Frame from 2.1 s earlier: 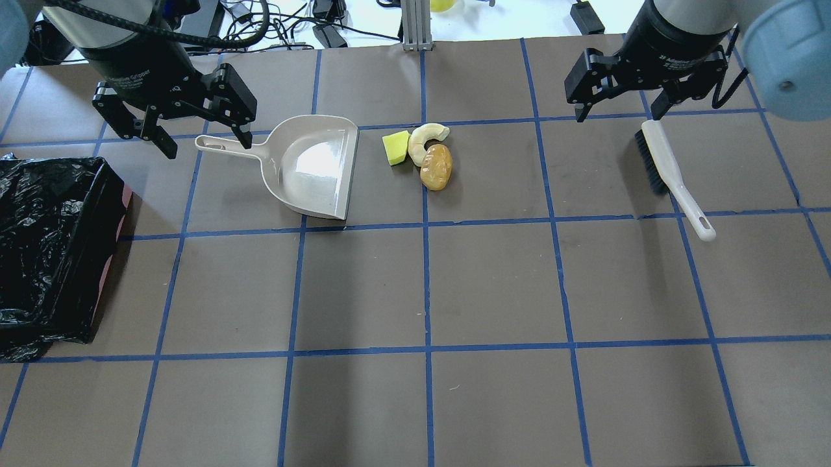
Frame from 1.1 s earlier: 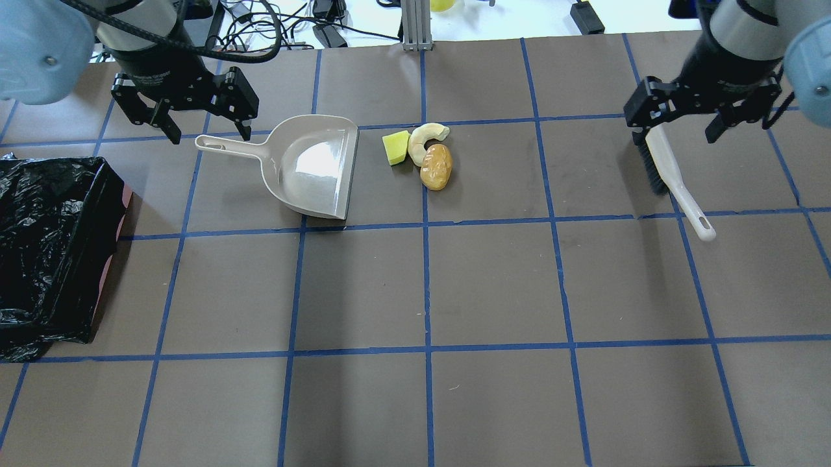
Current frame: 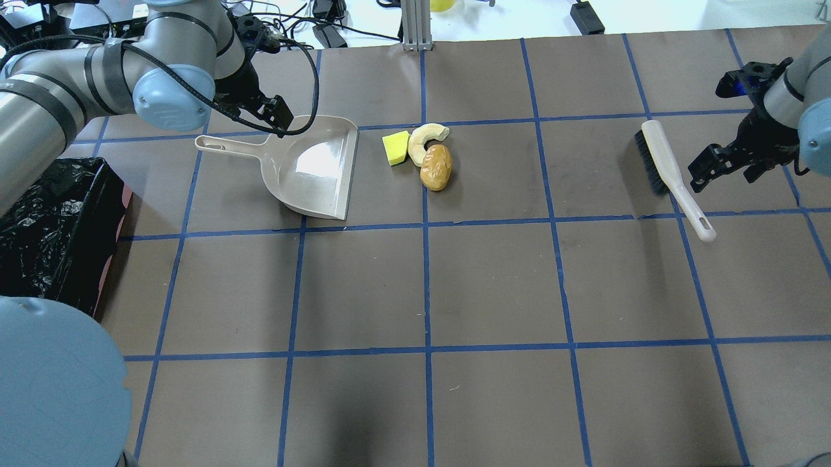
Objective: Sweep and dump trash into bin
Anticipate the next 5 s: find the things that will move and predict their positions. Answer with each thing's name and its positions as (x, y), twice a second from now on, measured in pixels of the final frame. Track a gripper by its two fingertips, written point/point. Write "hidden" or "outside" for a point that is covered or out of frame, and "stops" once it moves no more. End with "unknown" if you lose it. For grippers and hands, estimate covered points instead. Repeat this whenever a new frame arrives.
white brush with black bristles: (671, 175) (671, 175) (671, 175) (671, 175) (671, 175) (671, 175) (671, 174) (670, 171) (637, 155) (579, 129) (520, 130)
robot's left gripper: (240, 120)/(282, 135) (244, 118)/(264, 151) (235, 122)/(235, 160) (241, 128)/(233, 165) (239, 135)/(232, 172) (241, 145)/(235, 180) (240, 151)/(238, 169) stops
robot's right gripper: (696, 187)/(747, 178) (683, 201)/(729, 192) (677, 212)/(722, 203) (675, 220)/(717, 212) (679, 220)/(711, 214) (681, 218)/(709, 213) (681, 217)/(704, 213) (686, 217)/(699, 215) (655, 190)/(669, 188) (583, 168)/(596, 167) (520, 168)/(533, 167)

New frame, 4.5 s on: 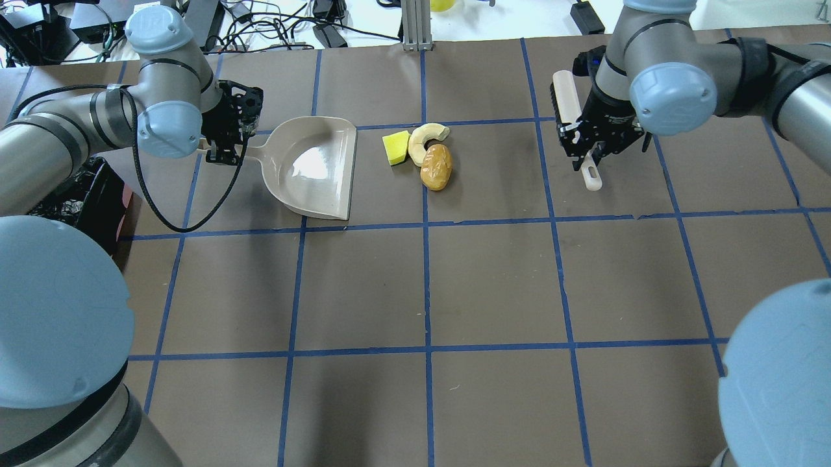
white brush with black bristles: (574, 127) (517, 131) (482, 136) (464, 145) (437, 158) (403, 164) (370, 168) (342, 170) (312, 172) (324, 163) (352, 150)
yellow sponge piece: (396, 148) (396, 148) (396, 148) (396, 148) (381, 147) (355, 147) (325, 149) (299, 149) (282, 150) (285, 152) (290, 152)
pale curved bread piece: (425, 140) (425, 140) (425, 140) (425, 140) (409, 144) (379, 148) (348, 151) hidden hidden hidden (317, 152)
golden-brown bread roll: (436, 167) (436, 167) (436, 167) (436, 167) (415, 173) (384, 178) (351, 184) (324, 188) (307, 191) (314, 192) (314, 192)
robot's right gripper: (577, 167)/(591, 166) (515, 169)/(528, 168) (482, 175)/(495, 175) (463, 185)/(476, 184) (434, 197)/(447, 197) (398, 202)/(411, 203) (362, 205)/(374, 207) (332, 207)/(345, 209) (299, 207)/(312, 211) (316, 198)/(328, 202) (339, 192)/(352, 195)

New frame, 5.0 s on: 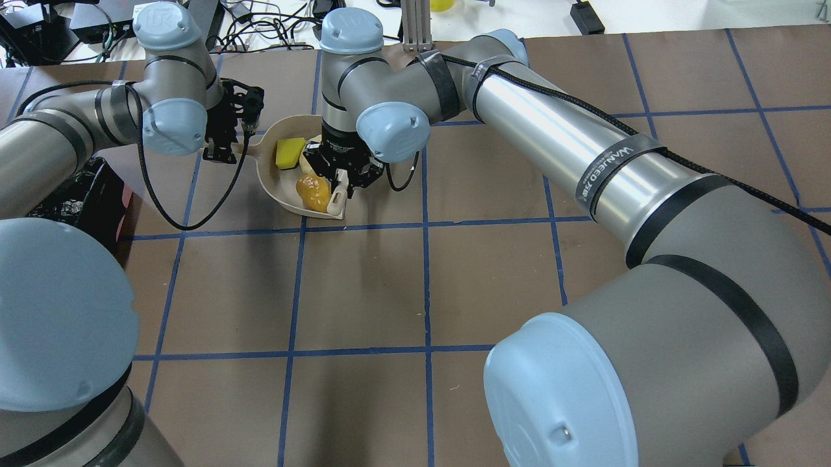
beige dustpan: (297, 165) (298, 160) (302, 140) (285, 116) (217, 113) (81, 139) (3, 141) hidden hidden hidden hidden
white brush with black bristles: (348, 152) (413, 132) (530, 117) (616, 132) (660, 146) (667, 148) (669, 151) (670, 156) (670, 158) (671, 173) (675, 178)
yellow sponge piece: (290, 152) (291, 150) (295, 133) (277, 112) (211, 107) (80, 131) hidden hidden hidden hidden hidden
pale curved bread piece: (317, 152) (321, 146) (323, 125) (304, 100) (239, 94) (108, 121) (8, 128) hidden (8, 208) hidden hidden
golden-brown bread roll: (314, 192) (318, 190) (315, 170) (284, 145) (212, 141) (71, 170) hidden hidden hidden (78, 202) (83, 205)
robot's left gripper: (235, 151)/(233, 164) (237, 150)/(234, 163) (250, 145)/(249, 158) (237, 136)/(237, 149) (172, 139)/(171, 153) (27, 167)/(23, 183) outside outside outside outside outside
robot's right gripper: (338, 192)/(351, 195) (399, 173)/(413, 174) (526, 158)/(541, 159) (626, 173)/(641, 174) (674, 185)/(689, 184) (679, 186)/(693, 185) (679, 188)/(693, 187) (679, 193)/(693, 193) (679, 195)/(692, 195) (676, 196)/(704, 195) (675, 179)/(726, 178)

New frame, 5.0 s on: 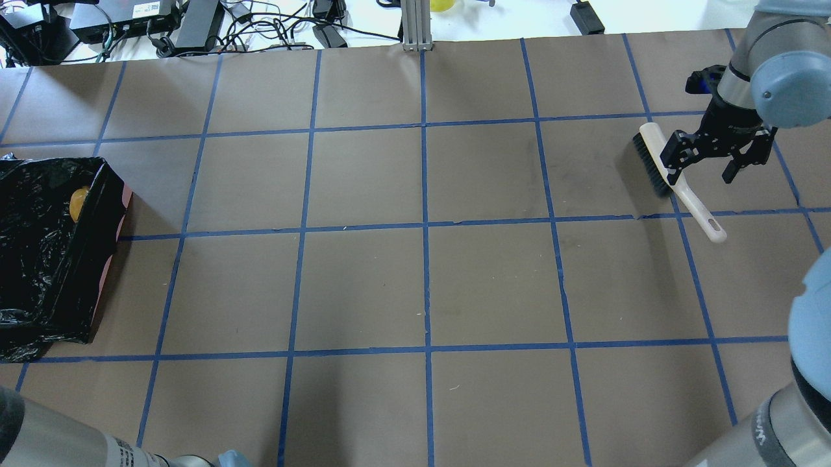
beige dustpan: hidden hidden hidden (0, 99) (57, 94) (153, 106) (230, 119) (281, 129) (292, 139) (300, 152) (306, 156)
robot's left gripper: outside outside outside outside outside (96, 47)/(83, 60) (180, 91)/(172, 105) (223, 120)/(220, 133) (230, 132)/(229, 145) (238, 144)/(236, 156) (247, 147)/(245, 160)
robot's right gripper: (674, 182)/(723, 181) (699, 137)/(761, 137) (651, 94)/(719, 90) (619, 97)/(689, 90) (597, 115)/(665, 112) (591, 123)/(657, 121) (591, 125)/(658, 125) (596, 141)/(664, 140) (598, 145)/(666, 144) (587, 148)/(655, 145) (586, 149)/(654, 146)

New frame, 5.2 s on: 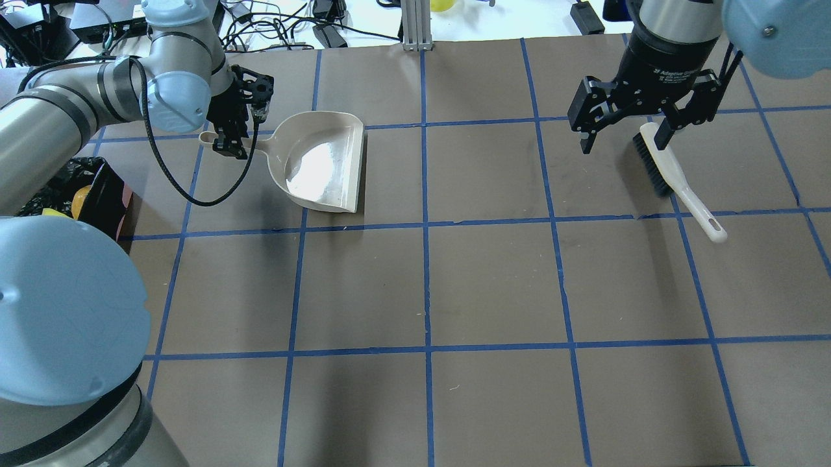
robot's left gripper: (246, 147)/(244, 160) (240, 148)/(237, 161) (240, 149)/(238, 162) (240, 142)/(234, 175) (223, 122)/(223, 161) (197, 120)/(209, 163) (187, 129)/(208, 175) (170, 137)/(214, 169) (153, 137)/(219, 138) (190, 136)/(258, 133) (197, 147)/(264, 150)

